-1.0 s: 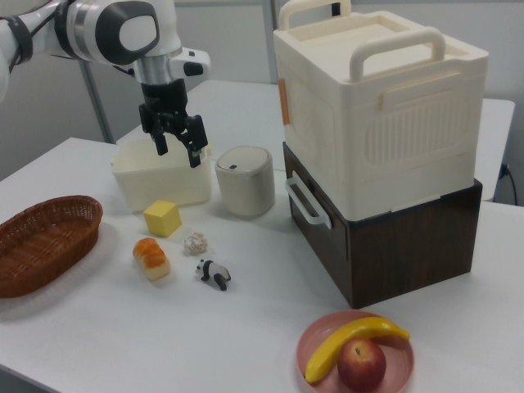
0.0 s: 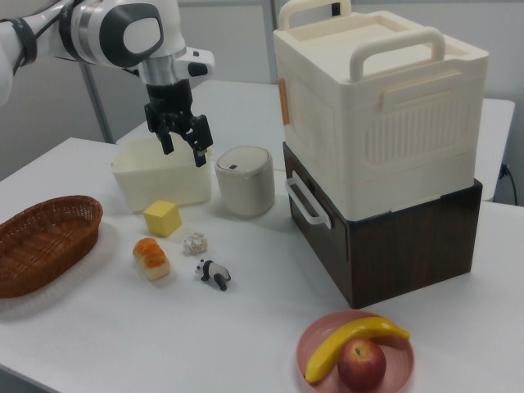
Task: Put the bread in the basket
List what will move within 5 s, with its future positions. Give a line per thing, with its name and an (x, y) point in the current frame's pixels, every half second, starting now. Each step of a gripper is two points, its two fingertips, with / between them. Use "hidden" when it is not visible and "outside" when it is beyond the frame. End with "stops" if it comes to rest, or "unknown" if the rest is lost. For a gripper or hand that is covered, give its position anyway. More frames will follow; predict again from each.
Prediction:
gripper: (201, 164)/(171, 153) (199, 171)/(169, 160) (200, 171)/(169, 161) (200, 171)/(169, 161) (201, 171)/(169, 161) (200, 175)/(167, 166) (201, 183)/(168, 175) (201, 185)/(169, 177) (195, 194)/(157, 189) (174, 213)/(133, 216) (168, 247)/(131, 259)

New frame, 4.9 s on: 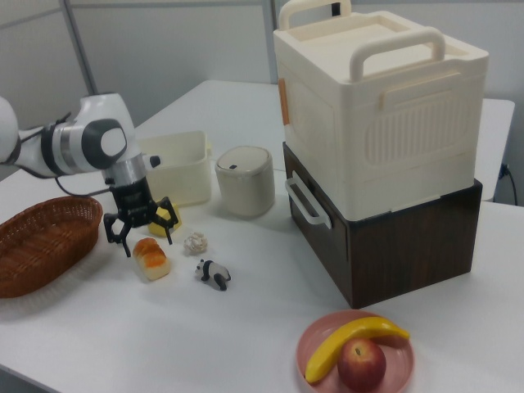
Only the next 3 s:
bread roll: (151, 259) (139, 232) (126, 204) (103, 214) (77, 232) (68, 235) (65, 236)
gripper: (170, 242)/(132, 254) (168, 261)/(140, 271) (150, 214)/(125, 221) (76, 200)/(52, 202) (47, 213)/(13, 213) (80, 198)/(50, 195) (159, 185)/(132, 178)

